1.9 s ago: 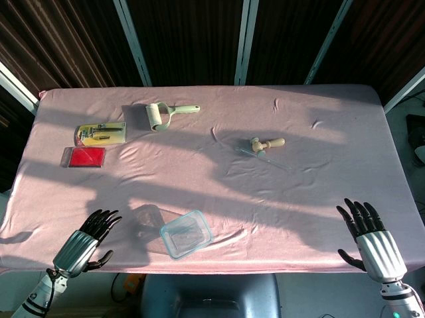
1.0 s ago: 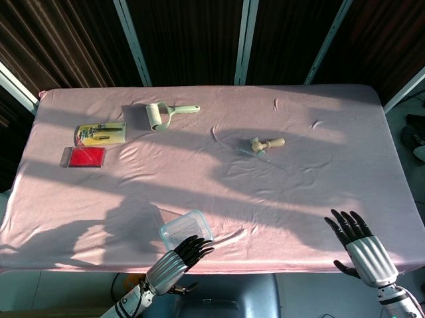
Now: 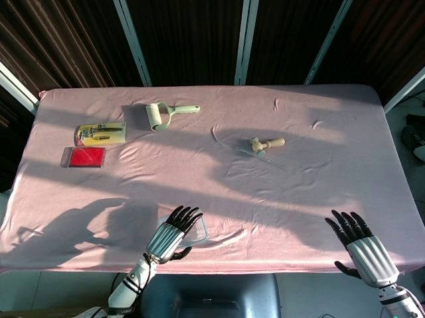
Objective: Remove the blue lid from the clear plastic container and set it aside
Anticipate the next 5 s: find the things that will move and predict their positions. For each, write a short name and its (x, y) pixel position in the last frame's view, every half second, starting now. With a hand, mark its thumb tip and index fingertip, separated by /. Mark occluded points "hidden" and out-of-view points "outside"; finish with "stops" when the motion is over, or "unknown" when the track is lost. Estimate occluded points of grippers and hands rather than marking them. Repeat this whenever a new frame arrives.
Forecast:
blue translucent lid: (183, 229) (181, 227) (179, 222) (177, 219) (178, 216) (179, 216) (184, 224) (194, 231) (198, 235) stops
clear plastic container: (184, 231) (181, 229) (179, 224) (178, 221) (179, 218) (179, 218) (185, 226) (195, 233) (199, 236) stops
left robot hand: (191, 247)/(203, 214) (184, 247)/(197, 212) (180, 242)/(193, 207) (175, 239)/(187, 204) (175, 237)/(186, 203) (177, 237)/(185, 201) (183, 245)/(192, 210) (192, 252)/(201, 218) (196, 256)/(204, 222) stops
right robot hand: (335, 262)/(325, 218) (335, 263)/(325, 219) (335, 264)/(325, 220) (335, 264)/(325, 221) (335, 264)/(325, 221) (332, 264)/(321, 221) (308, 259)/(288, 220) (260, 250)/(245, 229) (235, 250)/(222, 235) (224, 251)/(212, 238) (221, 252)/(211, 240)

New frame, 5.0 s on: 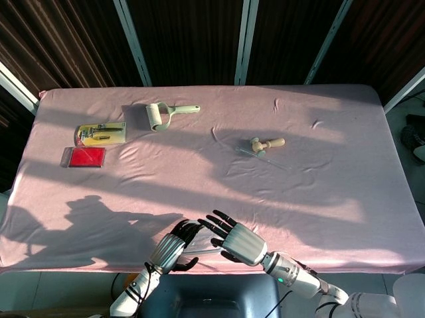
blue translucent lid: (200, 237) (200, 237) (200, 237) (200, 237) (200, 237) (200, 237) (200, 235) (200, 233) (203, 228) (213, 209) (236, 184)
clear plastic container: (200, 238) (200, 238) (200, 238) (200, 238) (200, 238) (200, 238) (200, 238) (200, 237) (201, 234) (207, 226) (195, 219)
left robot hand: (198, 258)/(205, 224) (198, 258)/(205, 225) (197, 258)/(206, 225) (197, 258)/(206, 225) (197, 258)/(206, 225) (197, 258)/(206, 225) (197, 258)/(205, 225) (196, 257)/(204, 223) (196, 252)/(202, 216) (181, 238)/(185, 202) (169, 230)/(173, 195)
right robot hand: (221, 252)/(211, 240) (220, 252)/(210, 240) (219, 252)/(210, 239) (220, 251)/(211, 239) (220, 250)/(211, 238) (216, 248)/(208, 237) (211, 246)/(205, 236) (211, 244)/(205, 235) (214, 240)/(209, 231) (228, 223)/(223, 214) (248, 200)/(244, 189)

